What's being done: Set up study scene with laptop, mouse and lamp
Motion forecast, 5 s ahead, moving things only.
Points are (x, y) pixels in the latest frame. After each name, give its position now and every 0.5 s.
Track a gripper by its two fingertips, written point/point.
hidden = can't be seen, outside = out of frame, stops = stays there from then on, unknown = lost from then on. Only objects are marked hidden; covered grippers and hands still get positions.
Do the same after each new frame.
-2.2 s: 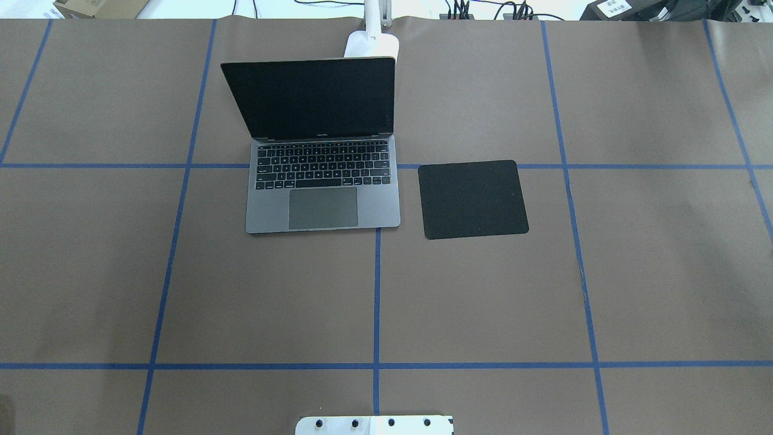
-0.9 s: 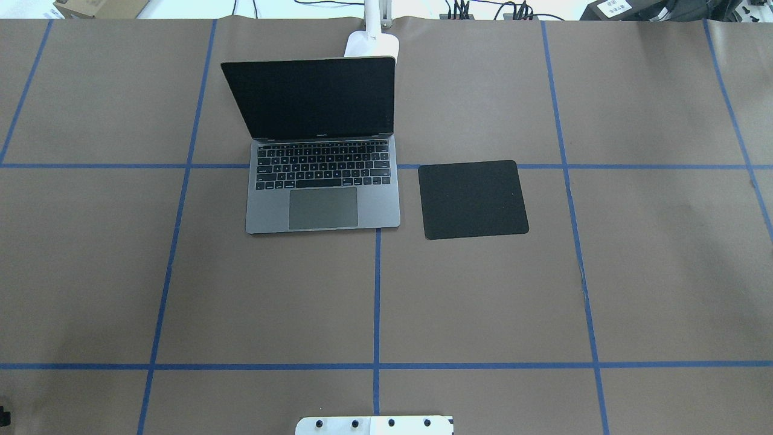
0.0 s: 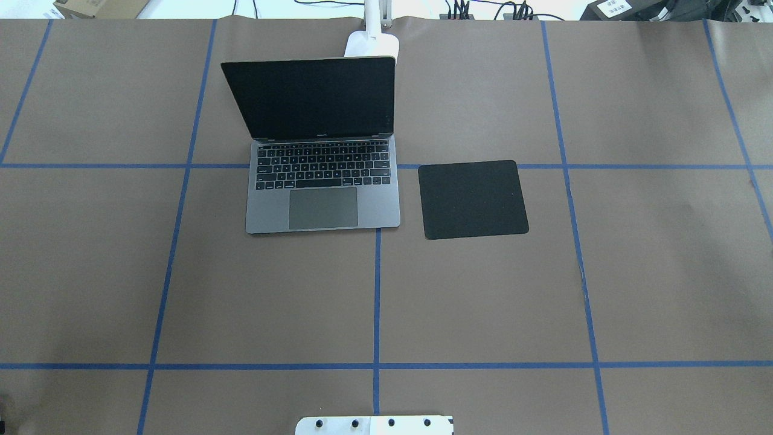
white computer mouse: hidden (1, 425) (57, 405) (119, 382) (234, 315) (326, 267) (404, 222) (447, 199) (468, 185) stops
robot's left gripper: outside/(1, 430) outside/(11, 432) outside/(54, 429) (108, 383)/(138, 379) (216, 316)/(247, 316) (320, 262)/(350, 263) (387, 220)/(418, 221) (431, 196)/(461, 197) (450, 184)/(479, 185) (450, 180)/(478, 180) (446, 180)/(473, 178)
robot's right gripper: outside outside outside outside (772, 151)/outside (770, 153)/outside (765, 156)/outside (755, 156)/outside (748, 160)/outside stops

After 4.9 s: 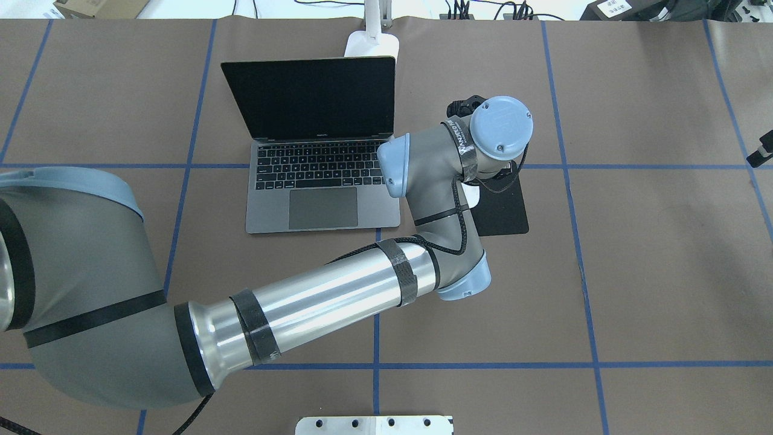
robot's left gripper: (447, 180)/(475, 178) (443, 183)/(470, 181) (442, 185)/(470, 183) (440, 186)/(472, 184) (430, 173)/(474, 171) (317, 172)/(363, 175) (122, 170)/(165, 183) outside outside stops
robot's right gripper: (747, 162)/outside (746, 162)/outside (745, 162)/outside (742, 159)/outside (740, 154)/outside (742, 150)/outside (751, 137)/outside (765, 130)/outside outside stops

